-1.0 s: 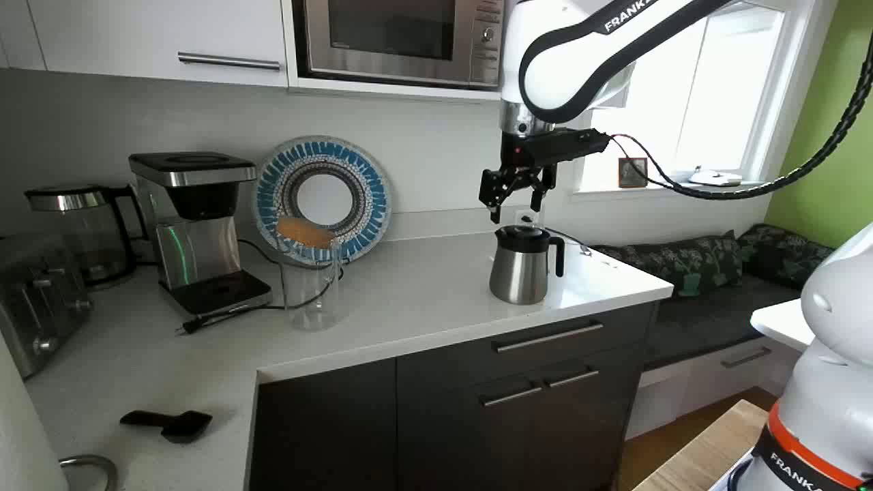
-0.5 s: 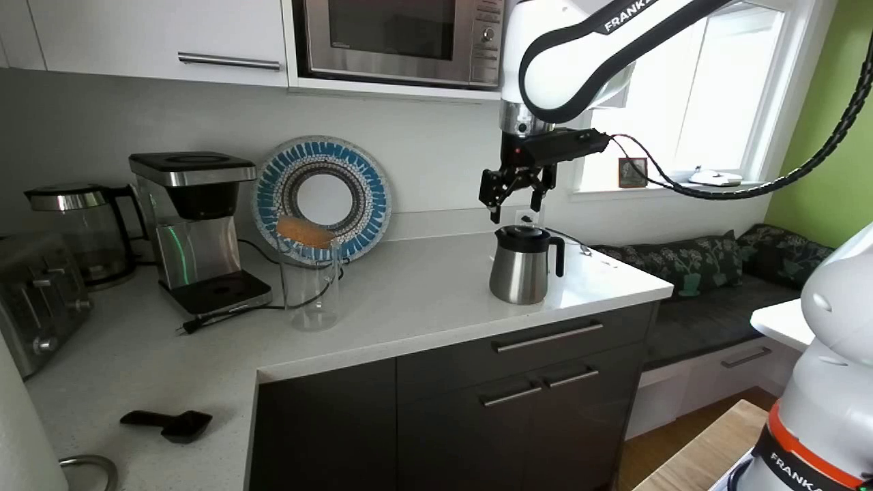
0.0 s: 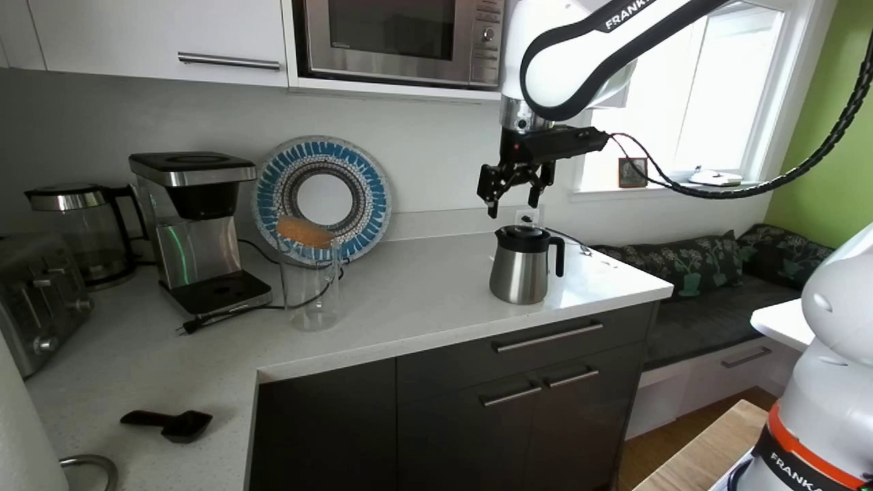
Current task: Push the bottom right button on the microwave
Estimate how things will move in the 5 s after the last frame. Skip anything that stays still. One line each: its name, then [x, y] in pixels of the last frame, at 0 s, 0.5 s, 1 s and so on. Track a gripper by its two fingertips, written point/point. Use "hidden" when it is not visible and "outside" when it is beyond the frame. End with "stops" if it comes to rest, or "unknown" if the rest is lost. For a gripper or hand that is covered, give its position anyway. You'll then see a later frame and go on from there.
gripper: [531, 205]/[495, 215] [519, 146]/[483, 144] [524, 101]/[491, 95] [511, 79]/[499, 77] [502, 67]/[502, 67] [501, 66]/[501, 66] [501, 63]/[501, 63] [497, 69]/[497, 69] [492, 72]/[492, 72] stops

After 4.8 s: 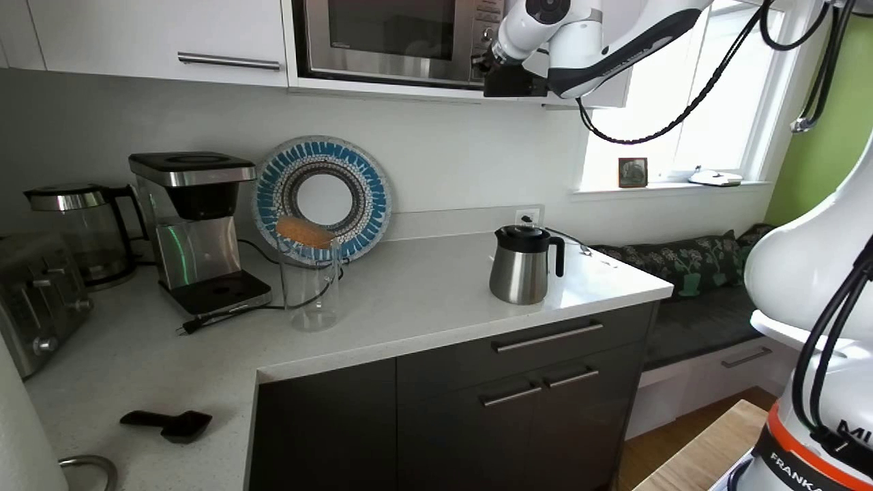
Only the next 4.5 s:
gripper: [487, 74]/[486, 74] [484, 72]/[484, 72] [484, 73]/[484, 73] [482, 74]/[481, 74] [482, 74]/[481, 74] [475, 73]/[475, 73] [489, 97]/[489, 97] [531, 123]/[531, 123] [547, 115]/[541, 115] [539, 155]/[513, 153]

